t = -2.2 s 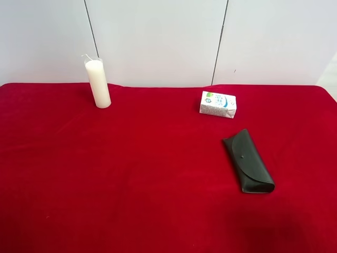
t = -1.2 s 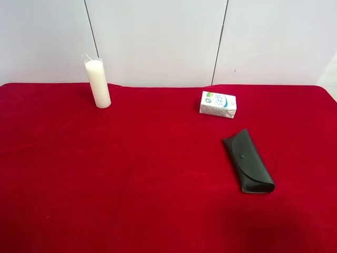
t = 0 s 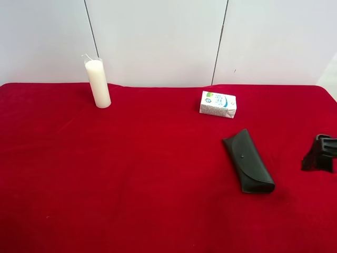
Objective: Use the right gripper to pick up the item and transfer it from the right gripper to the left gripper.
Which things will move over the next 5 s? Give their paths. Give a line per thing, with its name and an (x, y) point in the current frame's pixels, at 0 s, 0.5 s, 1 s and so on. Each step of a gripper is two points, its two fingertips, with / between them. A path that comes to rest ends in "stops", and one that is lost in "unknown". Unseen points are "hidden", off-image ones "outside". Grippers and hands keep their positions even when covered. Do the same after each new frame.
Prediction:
right gripper: (302, 166)/(336, 170) (279, 164)/(319, 167) (256, 162)/(300, 164) (236, 160)/(283, 163) (234, 162)/(281, 165) (234, 163)/(282, 166) (234, 163)/(282, 166) (235, 164)/(282, 167) (235, 166)/(283, 168) (236, 168)/(283, 169) (237, 172)/(281, 171)

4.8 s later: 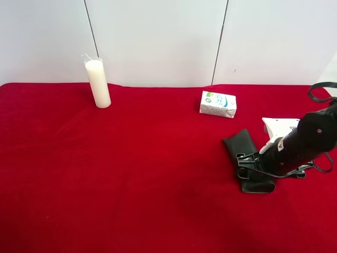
black leather glasses case: (249, 162) (250, 162) (254, 160) (245, 153) (211, 129) (178, 106) (153, 94) (136, 73) (133, 75) stops
right gripper: (236, 172)/(282, 171) (239, 172)/(278, 171) (244, 171)/(272, 170) (237, 167)/(263, 164) (209, 152)/(230, 140) (181, 137)/(198, 117) (161, 128)/(181, 102) (144, 115)/(165, 89) (140, 117)/(161, 91) stops

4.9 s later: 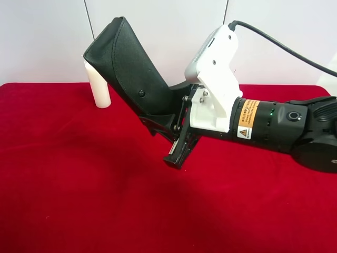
left gripper: outside outside outside outside outside (0, 107)/(13, 88) (5, 101)/(16, 84) (67, 96)/(30, 80) (127, 88)/(97, 72) (147, 75)/(123, 63) (147, 67)/(131, 60)

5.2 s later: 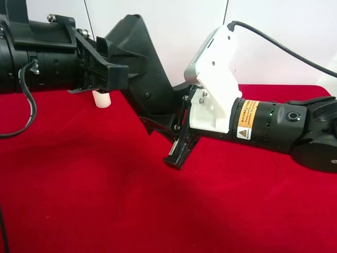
right gripper: (140, 117)/(161, 91) (139, 118)/(161, 92) (138, 118)/(161, 92) (136, 122)/(162, 90) (133, 126)/(163, 89) (130, 130)/(164, 87) (141, 126)/(178, 89) (170, 108)/(211, 77) (205, 85)/(252, 59) (238, 111)/(281, 82) (287, 180)/(321, 129)
left gripper: (147, 65)/(133, 59) (149, 65)/(137, 60) (149, 65)/(137, 60) (147, 63)/(136, 58) (146, 62)/(134, 57) (144, 60)/(133, 55) stops

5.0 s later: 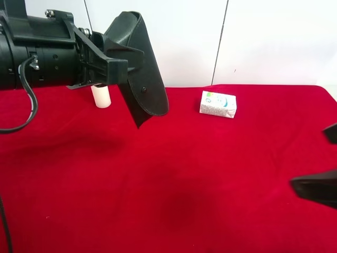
black leather glasses case: (137, 69) (137, 69) (137, 69) (137, 69) (137, 69) (137, 69) (137, 69) (110, 79) (76, 103) (72, 120) (88, 127)
left gripper: (144, 59)/(132, 54) (144, 59)/(132, 54) (144, 59)/(132, 54) (144, 59)/(132, 54) (144, 59)/(132, 54) (144, 59)/(132, 54) (144, 59)/(132, 54) (114, 68)/(104, 64) (78, 89)/(69, 87) (76, 105)/(67, 104) (95, 110)/(85, 109)

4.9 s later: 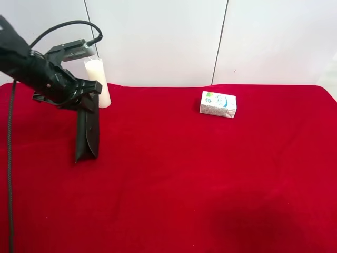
black leather glasses case: (87, 126) (93, 129) (92, 131) (108, 131) (116, 131) stops
left gripper: (93, 110)/(84, 109) (102, 110)/(92, 111) (103, 111)/(93, 112) (114, 113)/(84, 115) (117, 115)/(83, 118) (112, 120)/(77, 122) (103, 122)/(65, 128) (63, 133)/(13, 132) (5, 139)/(0, 138) outside outside

